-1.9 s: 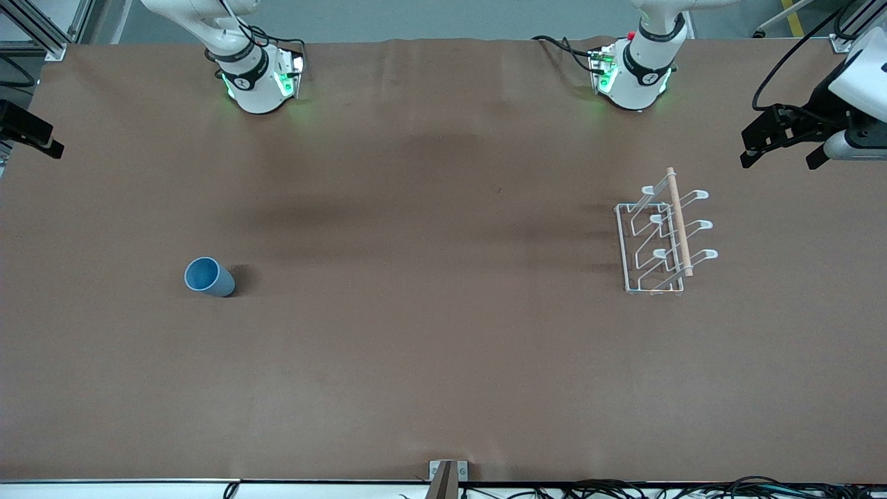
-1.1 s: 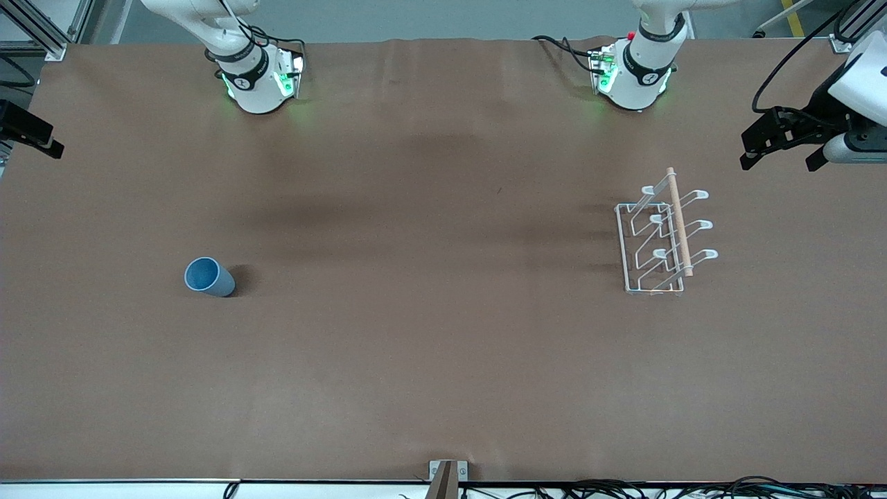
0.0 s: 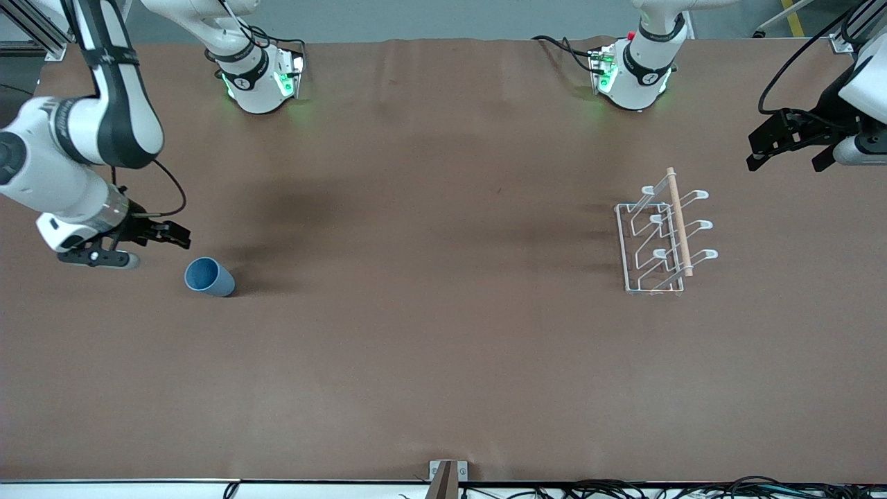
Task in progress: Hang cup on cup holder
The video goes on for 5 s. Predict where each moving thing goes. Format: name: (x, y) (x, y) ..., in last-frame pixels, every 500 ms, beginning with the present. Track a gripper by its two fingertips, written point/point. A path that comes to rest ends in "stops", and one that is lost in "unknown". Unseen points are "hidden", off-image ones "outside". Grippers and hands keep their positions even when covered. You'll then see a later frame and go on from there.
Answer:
blue cup: (209, 277) (209, 277) (215, 271) (221, 265) (227, 259) (322, 226) (395, 201) (419, 189) (413, 194) stops
robot's left gripper: (752, 167)/(812, 167) (749, 166)/(809, 166) (749, 166)/(809, 167) (749, 167)/(808, 167) (748, 166)/(807, 166) (742, 163)/(801, 164) (633, 153)/(688, 168) (518, 133)/(564, 162) (469, 129)/(506, 165) (435, 138)/(469, 178) (414, 158)/(442, 199)
robot's right gripper: (145, 242)/(185, 245) (166, 257)/(203, 259) (173, 271)/(207, 274) (190, 279)/(201, 280) (209, 261)/(211, 261) (315, 232)/(317, 231) (384, 206)/(386, 206) (411, 195)/(412, 194) (403, 200)/(403, 199) stops

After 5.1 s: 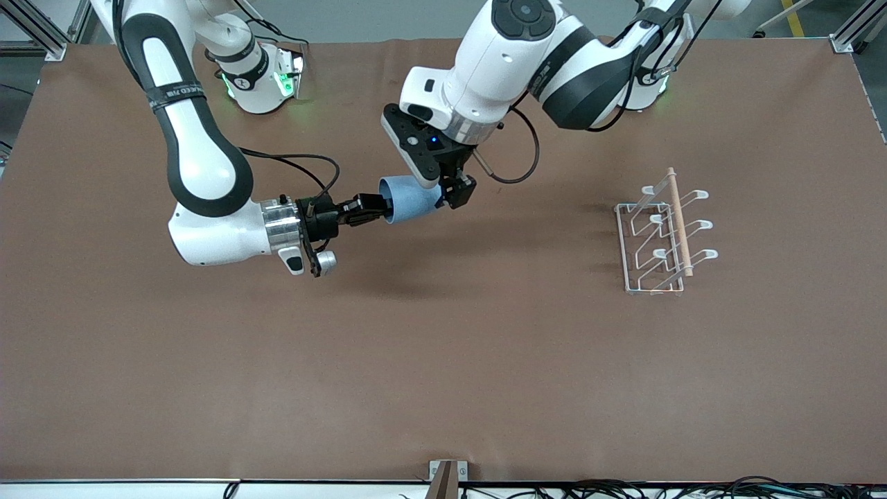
blue cup: (413, 198) (412, 200) (412, 202) (461, 209) (510, 215) (559, 222) (656, 208) (687, 227) (679, 239) (670, 246) (664, 250)
robot's left gripper: (410, 163)/(437, 204) (408, 173)/(431, 214) (409, 185)/(428, 219) (412, 189)/(429, 221) (455, 193)/(473, 224) (553, 201)/(576, 229) (655, 190)/(680, 218) (686, 216)/(703, 247) (685, 225)/(697, 257) (672, 230)/(682, 262) (672, 233)/(681, 265)
robot's right gripper: (406, 202)/(406, 201) (406, 202)/(407, 201) (405, 203)/(406, 202) (402, 206)/(405, 203) (373, 221)/(383, 211) (278, 242)/(301, 232) (168, 244)/(205, 234) (56, 204)/(106, 192) outside/(56, 188) outside/(43, 190) outside/(57, 191)

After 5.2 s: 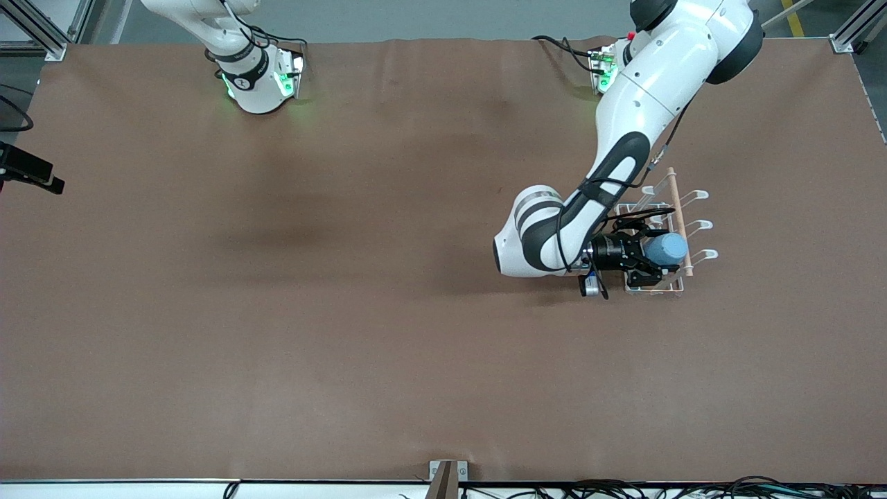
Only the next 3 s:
blue cup: (663, 251) (650, 255) (643, 261) hidden (643, 261) stops
robot's left gripper: (669, 234)/(679, 266) (656, 231)/(678, 261) (615, 237)/(656, 236) (637, 250)/(693, 237) (671, 228)/(731, 209) (740, 182)/(804, 170) (751, 157)/(814, 154)
robot's right gripper: (3, 187)/(60, 188) (15, 188)/(70, 189) (15, 186)/(71, 187) (13, 185)/(71, 187) (14, 185)/(73, 187) (20, 185)/(79, 186) (22, 185)/(80, 186)

